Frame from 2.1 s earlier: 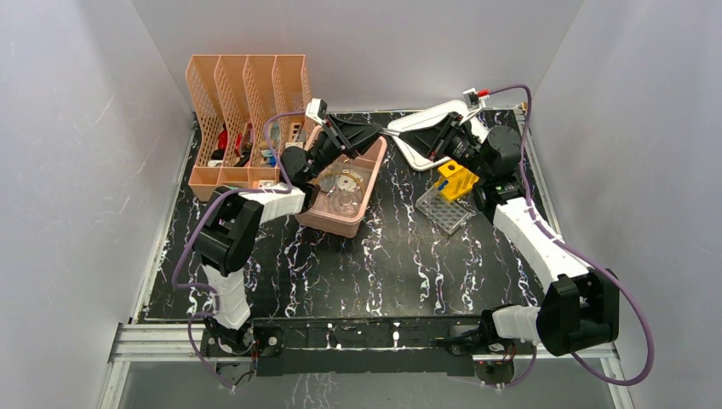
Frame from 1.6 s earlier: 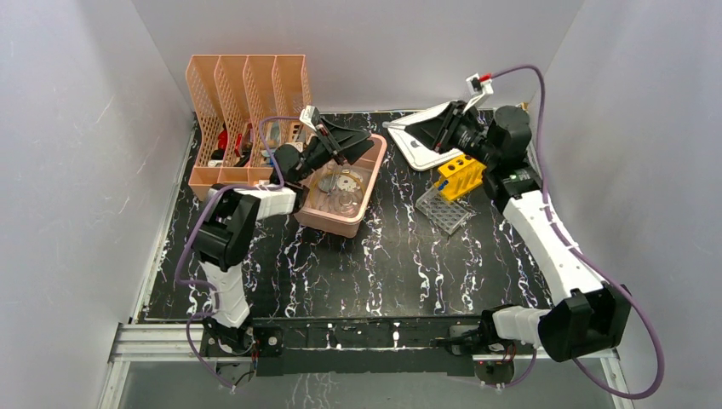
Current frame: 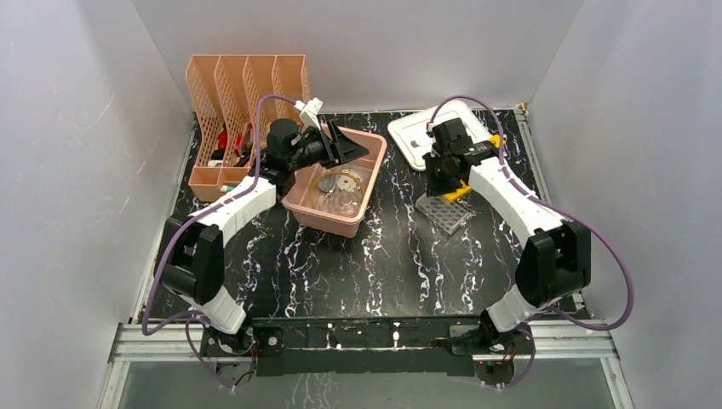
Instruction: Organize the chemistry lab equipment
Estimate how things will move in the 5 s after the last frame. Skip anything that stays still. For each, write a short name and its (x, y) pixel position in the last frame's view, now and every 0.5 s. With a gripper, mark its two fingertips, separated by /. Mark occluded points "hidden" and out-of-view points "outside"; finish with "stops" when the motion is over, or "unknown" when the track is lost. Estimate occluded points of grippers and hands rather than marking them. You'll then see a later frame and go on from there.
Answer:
robot's left gripper: (359, 153)/(368, 150) (357, 156)/(367, 153) (357, 156)/(367, 153) (356, 158)/(367, 155) (356, 160)/(366, 157) (356, 161)/(366, 158) (356, 163)/(366, 160) stops
robot's right gripper: (429, 194)/(432, 193) (427, 193)/(431, 193) (428, 193)/(431, 193) (425, 193)/(429, 192) (423, 196)/(427, 195) (420, 198)/(427, 196) (417, 194)/(430, 192) (439, 176)/(440, 176) (450, 186)/(450, 186) (446, 191)/(446, 191) (444, 185)/(444, 185)

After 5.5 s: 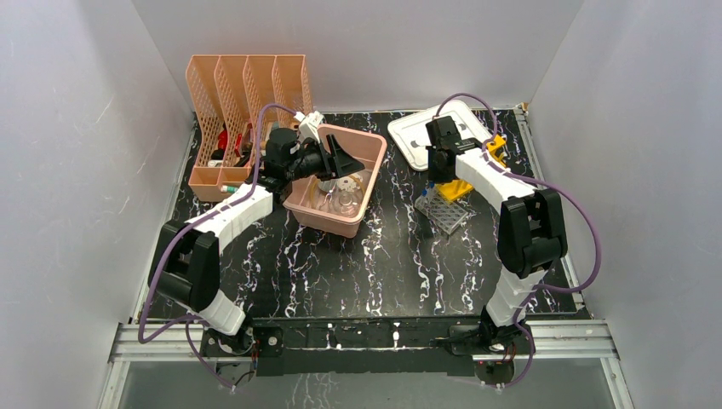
robot's left gripper: (353, 167)/(364, 165) (353, 169)/(363, 167) (353, 169)/(364, 167) (354, 169)/(364, 167) (354, 169)/(364, 167) (353, 169)/(364, 168) (353, 169)/(364, 168) (353, 158)/(364, 157) (347, 154)/(360, 151) (345, 160)/(357, 157) (343, 162)/(356, 158)
robot's right gripper: (437, 181)/(437, 181) (437, 174)/(437, 174) (456, 177)/(456, 177) (452, 183)/(452, 183) (448, 183)/(448, 183) (442, 182)/(442, 182) (439, 179)/(439, 179) (428, 135)/(438, 136) (401, 143)/(417, 143) (393, 155)/(400, 153) (398, 160)/(407, 159)

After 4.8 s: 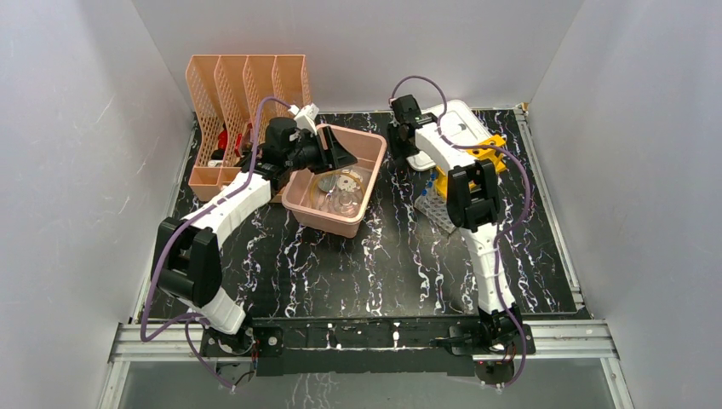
white plastic lid: (443, 134) (443, 134) (443, 134) (443, 134) (446, 135) (450, 136) (459, 119) (457, 89) (432, 66) (401, 70) (388, 71)
robot's left gripper: (344, 162)/(356, 159) (343, 162)/(356, 158) (344, 162)/(356, 158) (344, 162)/(356, 159) (342, 163)/(355, 160) (342, 165)/(354, 162) (342, 165)/(354, 162) (343, 165)/(355, 162) (343, 164)/(355, 160) (327, 151)/(338, 147) (313, 144)/(324, 139)
robot's right gripper: (396, 158)/(404, 157) (399, 161)/(407, 160) (398, 142)/(409, 139) (400, 157)/(411, 155) (406, 157)/(409, 156) (409, 156)/(409, 156) (414, 144)/(414, 144) (420, 112)/(420, 112) (418, 83)/(418, 83) (400, 73)/(400, 73) (397, 75)/(397, 75)

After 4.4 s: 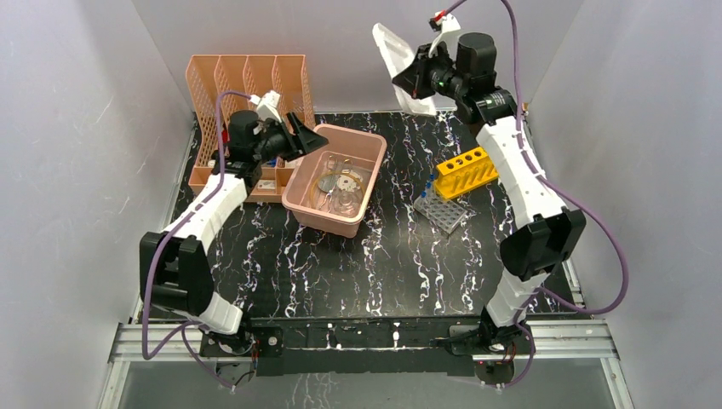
white plastic lid: (404, 70) (390, 71) (377, 72) (363, 74) (352, 82) (351, 87) (351, 90) (338, 87) (325, 85) (300, 70) (299, 75)
robot's left gripper: (318, 145)/(329, 141) (313, 142)/(323, 137) (320, 130)/(320, 131) (325, 119)/(321, 117) (330, 114)/(326, 114) (327, 123)/(325, 122) (319, 127)/(317, 125) (318, 124)/(317, 124) (296, 108)/(295, 108) (283, 101)/(283, 100) (286, 108)/(285, 107)
robot's right gripper: (395, 78)/(395, 78) (399, 73)/(399, 73) (410, 75)/(410, 75) (405, 80)/(405, 80) (392, 86)/(392, 86) (404, 76)/(404, 76) (409, 71)/(409, 71) (403, 85)/(403, 85) (415, 83)/(399, 97) (422, 92)/(422, 101) (450, 111)/(456, 113)

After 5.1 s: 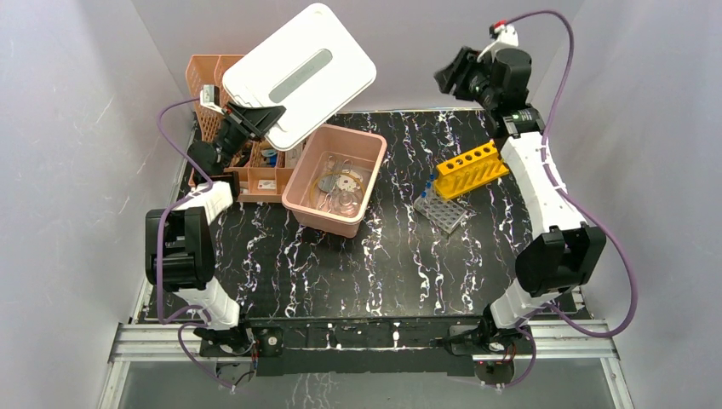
white plastic lid: (299, 77) (304, 84) (307, 89) (309, 95) (310, 97) (309, 95) (309, 95) (310, 106) (310, 110) stops
robot's left gripper: (285, 106)/(284, 105) (290, 112)/(289, 111) (292, 117)/(291, 116) (293, 120)/(292, 119) (293, 122)/(293, 121) (293, 121)/(292, 120) (292, 120)/(291, 119) (295, 134)/(294, 132) stops
robot's right gripper: (437, 75)/(453, 78) (468, 181)/(468, 181) (471, 193)/(471, 193) (464, 196)/(464, 196) (456, 190)/(456, 190) (449, 180)/(449, 180) (455, 162)/(455, 162) (436, 218)/(436, 218) (439, 229)/(439, 229) (451, 229)/(451, 229) (457, 215)/(457, 215)

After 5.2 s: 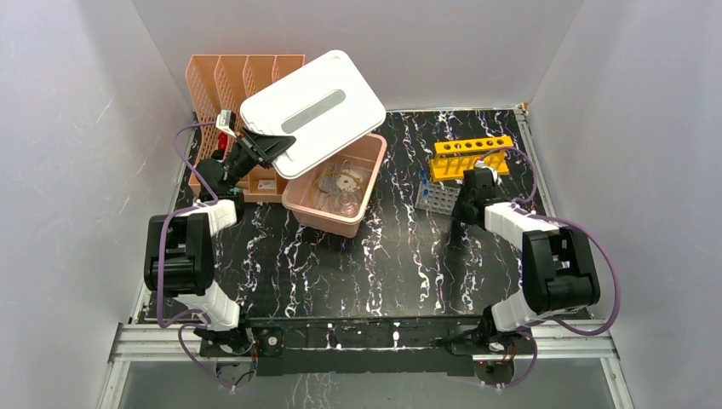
white plastic lid: (312, 113) (305, 115) (300, 117) (309, 114) (318, 113) (310, 110) (312, 108) (317, 106) (322, 105) (343, 105) (358, 105)
robot's left gripper: (296, 137)/(295, 136) (293, 141)/(293, 141) (297, 148)/(297, 146) (316, 143)/(316, 141) (312, 139)/(312, 138) (318, 141)/(318, 140) (314, 139)/(313, 137) (317, 136)/(317, 135) (320, 135)/(320, 134) (320, 135)/(319, 133) (298, 156)/(304, 146)
robot's right gripper: (457, 215)/(457, 215) (457, 201)/(457, 201) (409, 157)/(421, 162) (344, 151)/(355, 153) (348, 154)/(355, 154) (345, 145)/(352, 144) (341, 139)/(347, 139) (351, 144)/(359, 142) (346, 142)/(355, 142) (343, 130)/(343, 130) (377, 132)/(377, 132)

